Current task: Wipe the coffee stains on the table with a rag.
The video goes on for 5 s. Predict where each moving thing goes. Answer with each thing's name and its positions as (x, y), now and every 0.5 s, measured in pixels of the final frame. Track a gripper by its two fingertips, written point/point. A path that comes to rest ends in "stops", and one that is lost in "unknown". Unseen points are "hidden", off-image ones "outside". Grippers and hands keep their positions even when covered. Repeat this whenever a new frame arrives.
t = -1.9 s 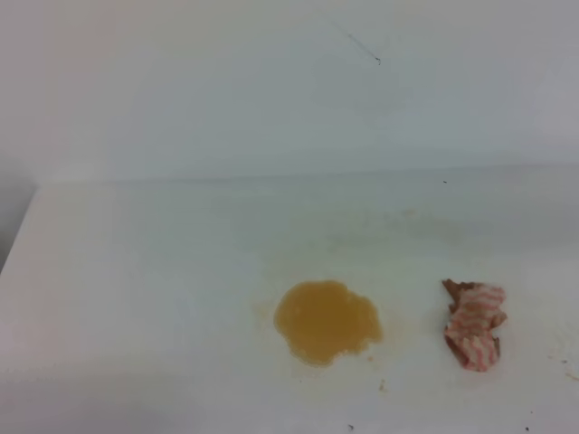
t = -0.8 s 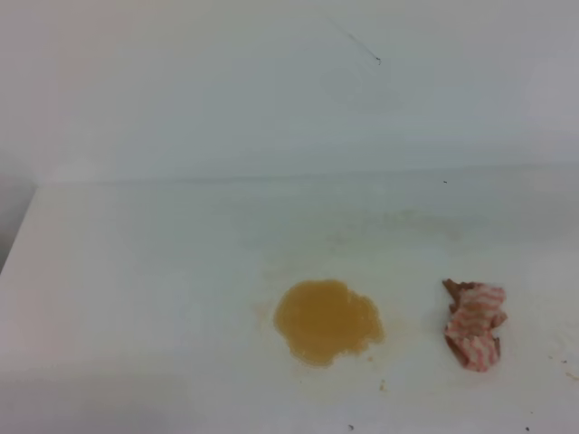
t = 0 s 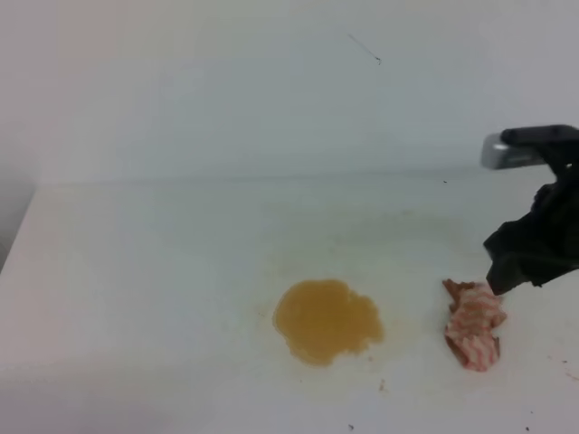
pink and white striped rag: (474, 325) (474, 325) (385, 324) (295, 323) (276, 326) (300, 329) (310, 322) (320, 314) (333, 316) (350, 332) (376, 281)
black robot gripper: (495, 291)/(486, 246) (470, 326)/(451, 290) (384, 323)/(365, 293) (299, 319)/(279, 296) (283, 324)/(261, 308) (309, 330)/(285, 321) (318, 323)/(297, 311) (327, 316)/(309, 301) (339, 323)/(325, 307) (353, 349)/(345, 338) (377, 299)/(370, 288)

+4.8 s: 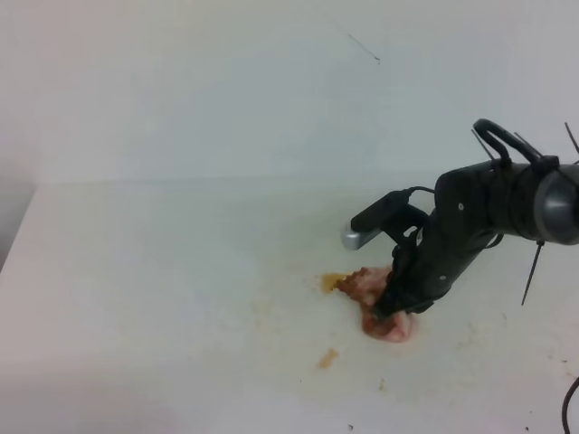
pink and white striped rag: (379, 302) (372, 250) (338, 269) (375, 264) (411, 258) (439, 264) (456, 290) (472, 315) (479, 325) stops
black robot gripper: (382, 318)/(375, 308) (370, 269)/(363, 259) (330, 278)/(320, 267) (371, 271)/(361, 258) (411, 264)/(401, 250) (446, 257)/(437, 242) (475, 251)/(466, 234) (503, 245)/(496, 226) outside outside outside

